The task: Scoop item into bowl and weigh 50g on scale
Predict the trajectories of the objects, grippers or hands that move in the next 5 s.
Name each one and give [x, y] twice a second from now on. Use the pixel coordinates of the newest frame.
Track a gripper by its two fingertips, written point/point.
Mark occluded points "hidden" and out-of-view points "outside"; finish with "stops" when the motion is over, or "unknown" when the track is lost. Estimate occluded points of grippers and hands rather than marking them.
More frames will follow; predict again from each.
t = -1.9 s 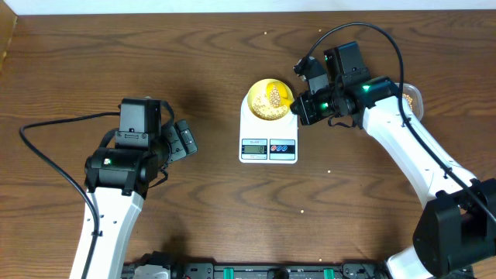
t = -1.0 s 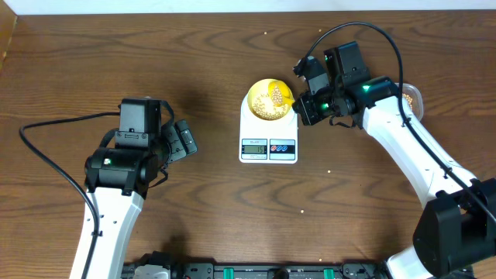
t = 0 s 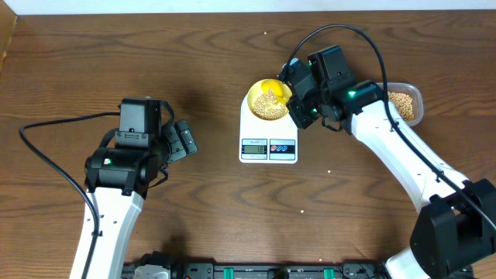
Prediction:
yellow measuring scoop: [275, 90] [275, 89] [274, 88] [268, 82] [310, 63] [364, 75] [387, 88] [408, 85] [423, 97] [432, 101] [435, 101]
robot's right gripper: [290, 105]/[290, 105] [292, 103]/[292, 103] [289, 103]/[289, 103] [282, 99]/[282, 99] [319, 81]/[319, 81] [378, 99]/[378, 99] [393, 112]/[393, 112] [417, 108]/[417, 108] [430, 120]/[430, 120] [435, 121]/[435, 121] [445, 117]/[445, 117]

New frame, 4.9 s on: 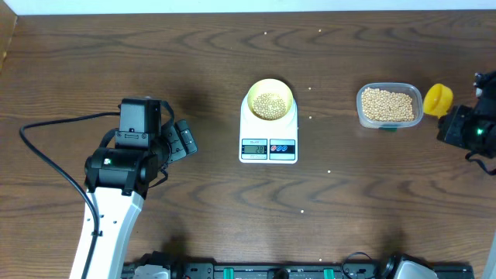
yellow measuring scoop: [439, 102] [426, 98] [400, 100] [389, 101] [388, 103] [388, 106] [403, 104] [419, 101] [429, 98] [424, 95] hidden
robot's right gripper: [444, 120]/[444, 120] [431, 113]/[431, 113] [402, 114]/[402, 114] [396, 115]/[396, 115] [396, 120]/[396, 120] [396, 119]/[396, 119] [397, 111]/[397, 111] [421, 111]/[421, 111] [427, 116]/[427, 116] [423, 112]/[423, 112] [409, 113]/[409, 113]

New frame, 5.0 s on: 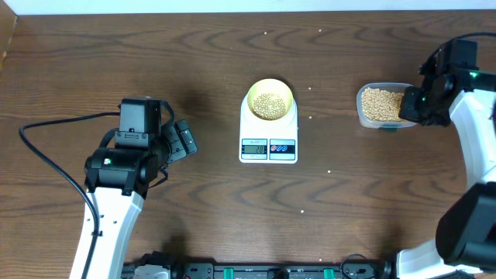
yellow measuring scoop: hidden [397, 103] [391, 103] [389, 104] [387, 105] [386, 105] [388, 104] [392, 104] [401, 105] [412, 102] [416, 96]
robot's right gripper: [408, 113]/[408, 113] [397, 111]/[397, 111] [390, 112]/[390, 112] [389, 113]/[389, 113] [392, 114]/[392, 114] [393, 117]/[393, 117] [392, 115]/[392, 115] [404, 116]/[404, 116] [416, 117]/[416, 117] [431, 120]/[431, 120] [434, 116]/[434, 116]

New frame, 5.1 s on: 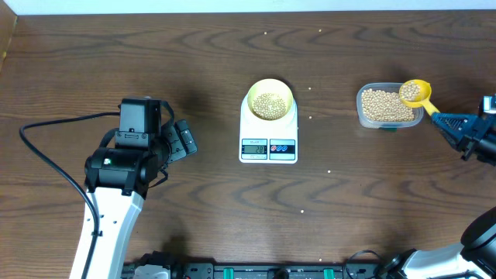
yellow measuring scoop: [417, 95] [380, 86] [342, 78] [300, 74] [281, 87] [271, 91] [275, 86] stops
robot's right gripper: [433, 116]/[433, 116] [398, 107]/[398, 107] [366, 95]/[366, 95] [318, 85]/[318, 85] [296, 102]/[296, 102] [288, 103]/[288, 103] [290, 98]/[290, 98] [286, 101]/[286, 101] [288, 100]/[288, 100] stops

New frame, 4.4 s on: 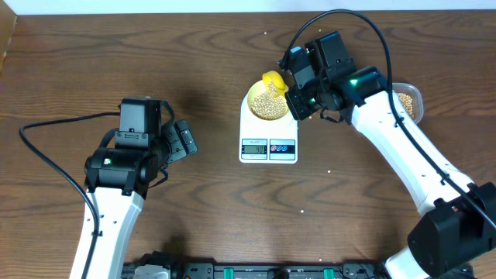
robot's right gripper: [289, 98]/[289, 98] [290, 98]/[290, 98] [291, 99]/[291, 99] [292, 99]/[292, 99] [294, 98]/[294, 98] [293, 99]/[293, 99] [291, 100]/[291, 100] [291, 100]/[291, 100] [290, 100]/[290, 100] [288, 97]/[288, 97] [299, 82]/[299, 82]

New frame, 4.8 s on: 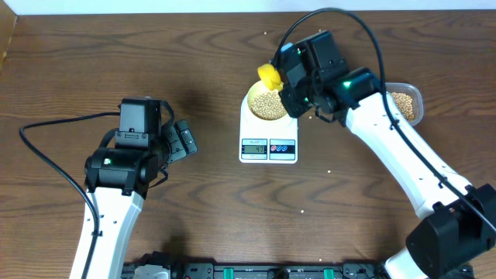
robot's right gripper: [286, 91]/[286, 91] [359, 88]/[359, 88] [395, 111]/[395, 111] [393, 117]/[393, 117] [396, 111]/[396, 111] [392, 117]/[392, 117] [387, 116]/[387, 116] [384, 117]/[384, 117] [383, 119]/[383, 119] [385, 117]/[385, 117] [388, 117]/[388, 117]

